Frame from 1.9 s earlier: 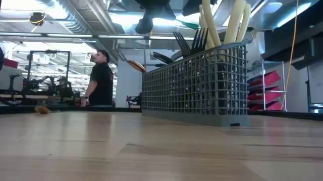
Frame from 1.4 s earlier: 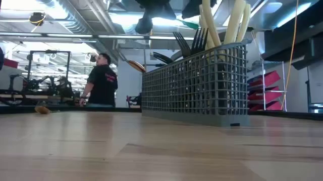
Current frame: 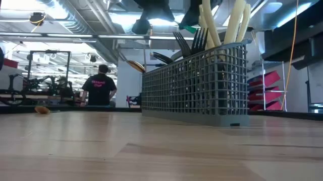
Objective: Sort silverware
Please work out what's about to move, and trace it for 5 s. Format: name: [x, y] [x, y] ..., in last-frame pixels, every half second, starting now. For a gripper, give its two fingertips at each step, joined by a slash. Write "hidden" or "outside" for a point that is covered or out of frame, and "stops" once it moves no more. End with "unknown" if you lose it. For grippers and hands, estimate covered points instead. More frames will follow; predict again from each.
gold spoon with green handle: [176, 22] [176, 22] [176, 22] [175, 26] [192, 5] [197, 5] [197, 6] stops
left gripper: [175, 20]/[172, 21] [176, 16]/[173, 21] [178, 11]/[174, 21] [179, 17]/[178, 0] [194, 2]/[190, 0] [194, 7]/[191, 0] [194, 7]/[191, 0] [194, 8]/[192, 0] [194, 8]/[192, 0] [194, 7]/[192, 1] [195, 5]/[193, 3]
right gripper: [179, 28]/[200, 27] [179, 27]/[197, 27] [178, 27]/[193, 26] [183, 35]/[189, 35] [200, 16]/[203, 17] [198, 14]/[201, 15] [196, 12]/[199, 14] [194, 11]/[198, 13] [193, 10]/[197, 12] [193, 11]/[197, 13] [194, 14]/[197, 16]

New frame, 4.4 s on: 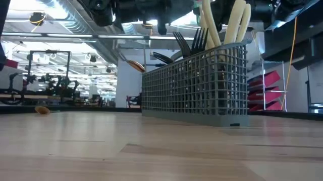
gold spoon with green handle: [197, 8] [196, 8] [196, 8] [196, 8] [196, 8] [195, 8] [195, 8] [191, 11] [181, 28] [174, 44] [176, 60]
left gripper: [194, 7]/[192, 0] [195, 6]/[193, 3] [195, 5]/[193, 4] [195, 4]/[193, 3] [195, 4]/[193, 3] [195, 2]/[193, 2] [195, 1]/[193, 1] [193, 2]/[191, 1] [184, 21]/[182, 20] [177, 41]/[176, 39] [181, 48]/[179, 47]
right gripper: [193, 11]/[197, 13] [194, 13]/[197, 15] [194, 15]/[198, 15] [194, 17]/[199, 13] [195, 17]/[201, 11] [204, 17]/[209, 8] [212, 16]/[216, 5] [219, 16]/[222, 3] [218, 21]/[221, 7] [217, 24]/[220, 10] [217, 24]/[220, 10]

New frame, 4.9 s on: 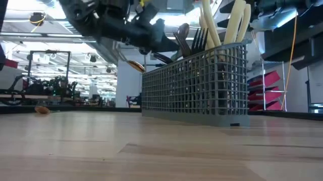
gold spoon with green handle: [176, 54] [174, 82] stops
left gripper: [181, 48]/[179, 46] [184, 51]/[178, 49] [166, 23]/[159, 22] [150, 2]/[143, 2] [142, 18]/[134, 17] [123, 51]/[112, 50] [102, 72]/[89, 71] [80, 92]/[66, 92] [67, 105]/[52, 105] [63, 111]/[49, 110] [66, 112]/[54, 112]
right gripper: [217, 24]/[220, 10] [217, 24]/[220, 10] [217, 24]/[220, 10] [217, 24]/[220, 9] [216, 25]/[219, 12] [212, 33]/[213, 24] [212, 34]/[213, 25] [212, 35]/[214, 26] [210, 42]/[212, 34] [209, 46]/[211, 38] [209, 42]/[212, 34]

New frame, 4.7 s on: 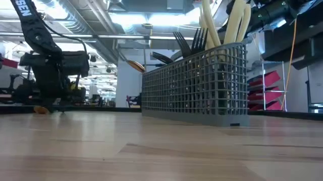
gold spoon with green handle: [46, 110] [46, 110] [45, 110] [50, 110] [55, 111] [56, 111] [56, 111] [56, 111] [56, 111] [54, 111] [58, 106]
left gripper: [63, 112]/[49, 112] [68, 113]/[57, 112] [73, 113]/[65, 112] [87, 103]/[81, 102] [103, 90]/[98, 89] [99, 76]/[96, 75] [72, 97]/[66, 96] [62, 108]/[52, 107] [59, 112]/[49, 111] [50, 113]/[46, 112] [59, 106]/[55, 106]
right gripper: [209, 45]/[211, 38] [210, 40]/[212, 32] [211, 35]/[213, 26] [212, 23]/[217, 20] [212, 9]/[221, 13] [214, 17]/[223, 14] [228, 13]/[235, 14] [233, 14]/[240, 17] [233, 17]/[240, 20] [233, 17]/[240, 21] [231, 13]/[238, 15]

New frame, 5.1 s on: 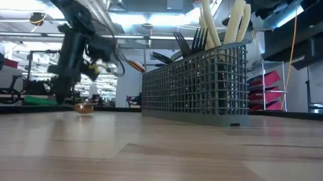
gold spoon with green handle: [59, 105] [58, 108] [57, 112] [57, 114] [57, 114] [57, 114] [57, 114] [63, 105] [88, 65] [125, 21] [158, 17]
left gripper: [62, 104]/[58, 104] [71, 101]/[72, 99] [80, 98]/[86, 94] [82, 99]/[89, 95] [73, 109]/[78, 104] [66, 117]/[68, 112] [66, 117]/[68, 113] [73, 108]/[76, 105] [100, 66]/[101, 64] [134, 21]/[135, 19] [167, 16]/[168, 14]
right gripper: [230, 12]/[237, 14] [227, 11]/[236, 13] [223, 9]/[235, 11] [221, 8]/[234, 10] [221, 8]/[234, 10] [221, 8]/[234, 10] [221, 8]/[234, 10] [222, 7]/[234, 9] [224, 2]/[236, 5] [212, 9]/[225, 18] [208, 17]/[224, 28]

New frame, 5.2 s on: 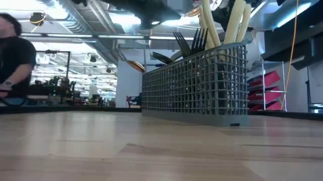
gold spoon with green handle: [171, 19] [171, 19] [171, 19] [173, 14] [182, 23] [184, 48] [178, 68] [177, 83] stops
left gripper: [180, 19]/[181, 16] [180, 18]/[181, 16] [181, 18]/[182, 15] [185, 10]/[181, 17] outside [128, 3]/[123, 8] [118, 11]/[116, 25] [115, 18]/[114, 31] [107, 12]/[108, 24] [88, 10]/[91, 17] [82, 22]/[83, 24]
right gripper: [208, 19]/[225, 30] [207, 19]/[224, 30] [206, 18]/[224, 30] [205, 15]/[223, 28] [197, 21]/[209, 28] [187, 34]/[192, 33] [180, 32]/[189, 35] [182, 6]/[192, 16] outside [268, 9]/[274, 14] [276, 20]/[283, 17]

